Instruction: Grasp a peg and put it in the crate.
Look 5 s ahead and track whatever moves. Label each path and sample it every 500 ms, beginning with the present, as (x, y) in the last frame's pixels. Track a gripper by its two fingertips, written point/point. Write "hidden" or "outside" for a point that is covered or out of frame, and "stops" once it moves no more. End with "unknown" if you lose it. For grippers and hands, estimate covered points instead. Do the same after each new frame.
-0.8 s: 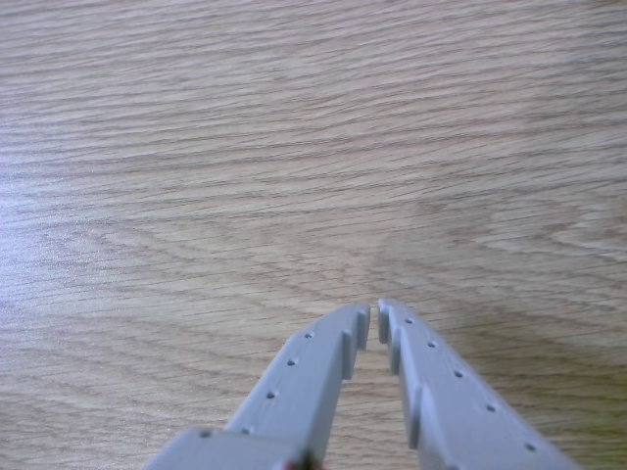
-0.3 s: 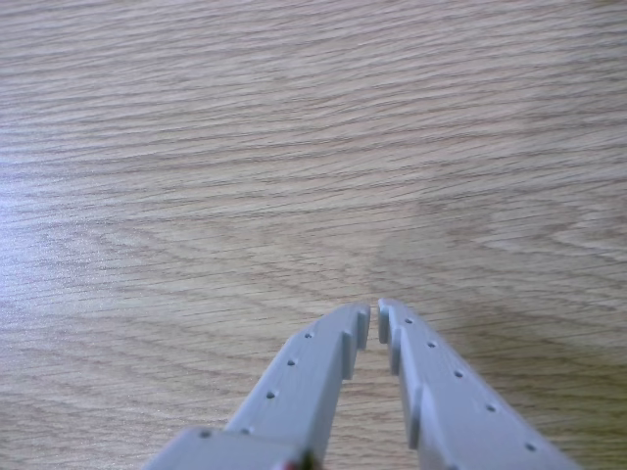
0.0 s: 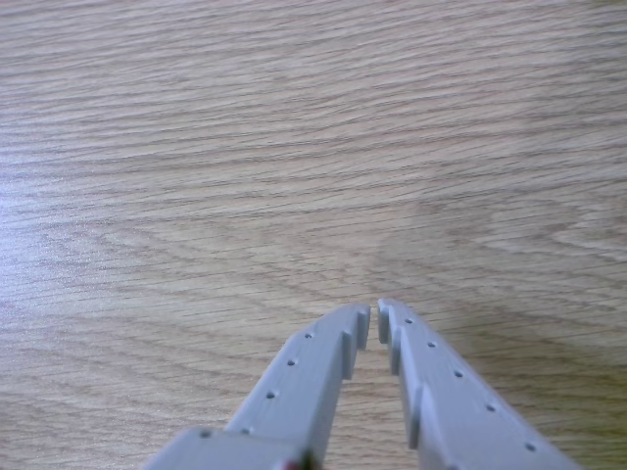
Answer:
blue clothes peg: hidden hidden (489, 117) (315, 215) (337, 273) (312, 304) (334, 307) (356, 311) (360, 312) (365, 362) (383, 416)
grey robot gripper: (366, 306)/(382, 301) (366, 306)/(382, 301) (365, 307)/(381, 303) (264, 298)/(382, 302) (262, 299)/(382, 301) (263, 301)/(381, 303) (296, 301)/(382, 302) (329, 302)/(384, 301) (336, 302)/(384, 301) (317, 300)/(383, 300) (317, 301)/(383, 300)

